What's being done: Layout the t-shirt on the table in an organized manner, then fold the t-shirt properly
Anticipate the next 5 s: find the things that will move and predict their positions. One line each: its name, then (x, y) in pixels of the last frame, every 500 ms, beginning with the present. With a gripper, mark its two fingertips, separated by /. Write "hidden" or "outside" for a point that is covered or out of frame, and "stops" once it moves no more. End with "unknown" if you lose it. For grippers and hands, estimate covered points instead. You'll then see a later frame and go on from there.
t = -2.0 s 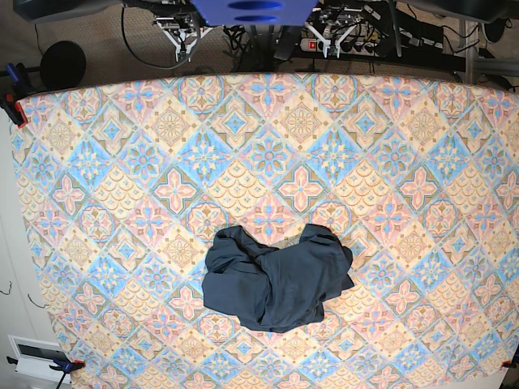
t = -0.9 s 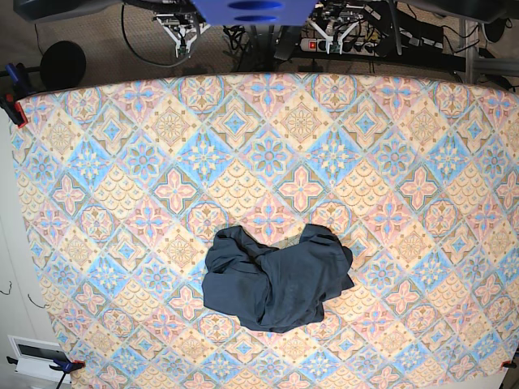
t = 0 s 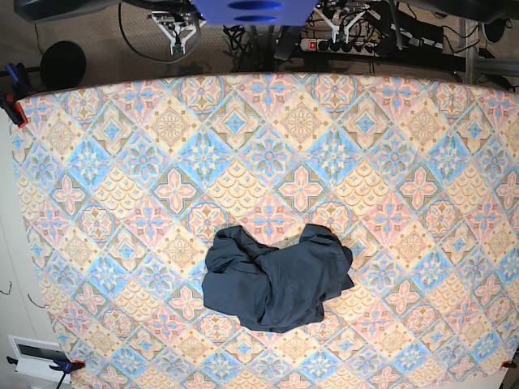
robot's left gripper: (328, 8)/(327, 8) outside outside outside outside (364, 12)/(364, 12) (361, 35)/(361, 35) (362, 65)/(362, 65) (380, 115)/(380, 115) (377, 153)/(377, 153) (360, 167)/(360, 167)
robot's right gripper: (189, 14)/(188, 14) (183, 1)/(182, 1) outside outside outside (136, 7)/(136, 7) (123, 39)/(123, 39) (101, 65)/(101, 65) (115, 119)/(115, 119) (136, 155)/(136, 155) (133, 181)/(133, 181)

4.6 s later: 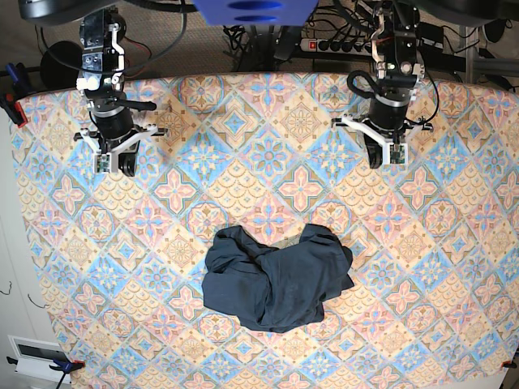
dark blue t-shirt: (277, 280) (277, 280) (277, 280) (277, 280) (277, 280) (277, 280) (277, 280) (285, 276) (321, 253) (342, 238) (343, 234)
robot's left gripper: (374, 158)/(373, 158) (364, 166)/(364, 166) (382, 199)/(368, 200) (380, 201)/(366, 202) (370, 219)/(357, 220) (358, 238)/(338, 242) (337, 244)/(317, 248) (361, 251)/(360, 251) (461, 205)/(460, 205) (468, 179)/(467, 180) (464, 170)/(438, 182)
robot's right gripper: (135, 163)/(135, 163) (134, 182)/(133, 182) (178, 182)/(178, 182) (184, 217)/(174, 217) (181, 213)/(170, 214) (182, 213)/(170, 213) (181, 213)/(170, 213) (177, 219)/(166, 220) (197, 214)/(186, 216) (263, 180)/(249, 187) (293, 145)/(282, 155)

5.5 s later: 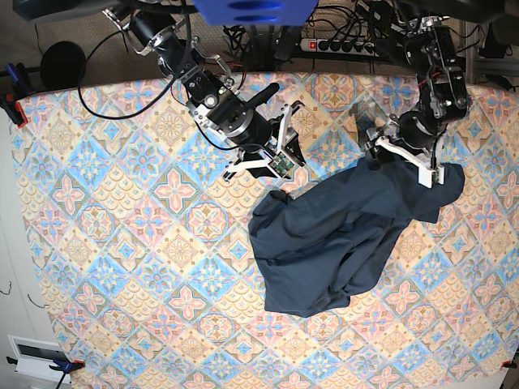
dark blue t-shirt: (345, 231) (346, 229) (337, 230) (302, 247) (294, 250) (291, 253) (295, 255) stops
robot's left gripper: (397, 151)/(369, 158) (399, 153)/(372, 162) (336, 187)/(335, 187) (211, 246)/(210, 245) (173, 237)/(172, 236) (274, 265)/(271, 264) (292, 237)/(270, 228) (374, 258)/(351, 262) (418, 230)/(400, 243) (416, 219)/(397, 232) (415, 218)/(396, 230)
robot's right gripper: (294, 157)/(283, 168) (293, 157)/(282, 168) (255, 182)/(242, 191) (115, 196)/(101, 196) (97, 199)/(83, 197) (167, 196)/(148, 198) (189, 189)/(166, 195) (214, 182)/(191, 190) (250, 208)/(227, 219) (263, 209)/(241, 222) (257, 229)/(236, 241)

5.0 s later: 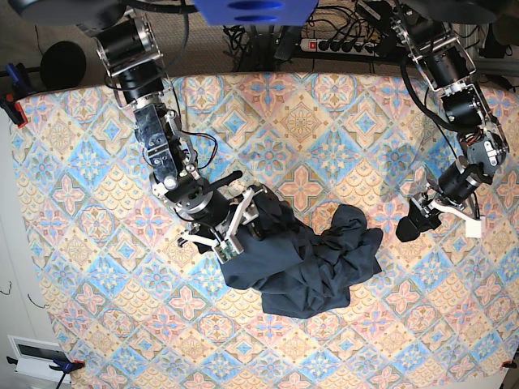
dark blue t-shirt: (295, 255) (287, 256) (248, 249) (203, 247) (204, 246) (204, 246) (204, 246) (206, 246) (220, 241) (233, 236) (245, 231)
robot's left gripper: (415, 218)/(397, 230) (415, 219)/(396, 232) (406, 221)/(383, 231) (376, 228)/(344, 226) (338, 245)/(306, 244) (301, 246)/(301, 246) (330, 221)/(330, 221) (341, 259)/(317, 268) (308, 243)/(296, 245) (309, 254)/(308, 254) (343, 175)/(342, 174)
robot's right gripper: (258, 227)/(237, 240) (235, 250)/(235, 250) (108, 267)/(107, 267) (55, 246)/(49, 245) (61, 238)/(47, 235) (61, 239)/(48, 236) (63, 239)/(50, 236) (74, 240)/(60, 238) (74, 240)/(60, 238) (74, 240)/(60, 238) (78, 230)/(64, 228)

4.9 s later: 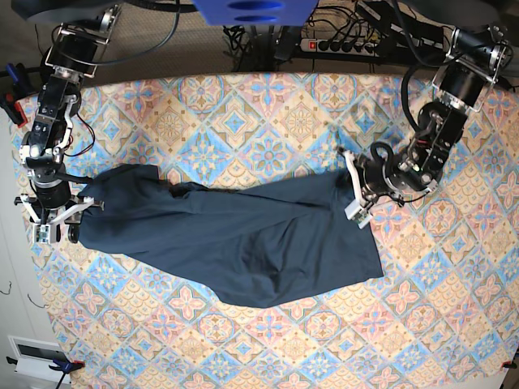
dark blue t-shirt: (245, 232) (247, 228) (249, 225) (249, 225) (249, 225) (250, 224) (255, 224) (268, 219) stops
robot's left gripper: (345, 181)/(344, 180) (345, 156)/(332, 144) (350, 141)/(326, 123) (368, 147)/(342, 139) (362, 152)/(343, 154) (355, 157)/(354, 157) (368, 163)/(368, 163) (402, 176)/(402, 176) stops
robot's right gripper: (78, 231)/(64, 229) (81, 215)/(68, 214) (82, 212)/(68, 210) (82, 212)/(68, 210) (82, 211)/(68, 210) (82, 209)/(68, 208) (123, 208)/(107, 209) (97, 209)/(81, 204) (97, 203)/(80, 200) (108, 185)/(91, 182) (132, 177)/(115, 175)

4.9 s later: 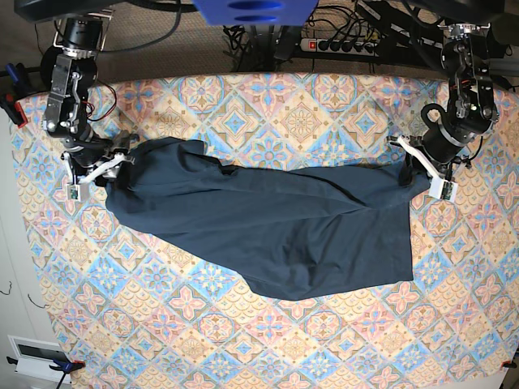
dark blue t-shirt: (271, 218) (271, 218) (271, 219) (273, 223) (288, 234) (295, 237) (289, 226) stops
robot's left gripper: (403, 176)/(403, 176) (403, 176)/(402, 176) (403, 177)/(402, 177) (403, 201)/(403, 200) (413, 252)/(412, 252) (431, 319)/(430, 319) (421, 267)/(421, 267) (429, 258)/(428, 258) stops
robot's right gripper: (129, 178)/(112, 176) (134, 169)/(117, 166) (129, 161)/(129, 161) (110, 195)/(110, 195) (86, 229)/(85, 229) (63, 268)/(63, 268) (160, 181)/(143, 189) (183, 157)/(168, 171) (179, 166)/(164, 179) (173, 163)/(161, 173) (157, 200)/(157, 201)

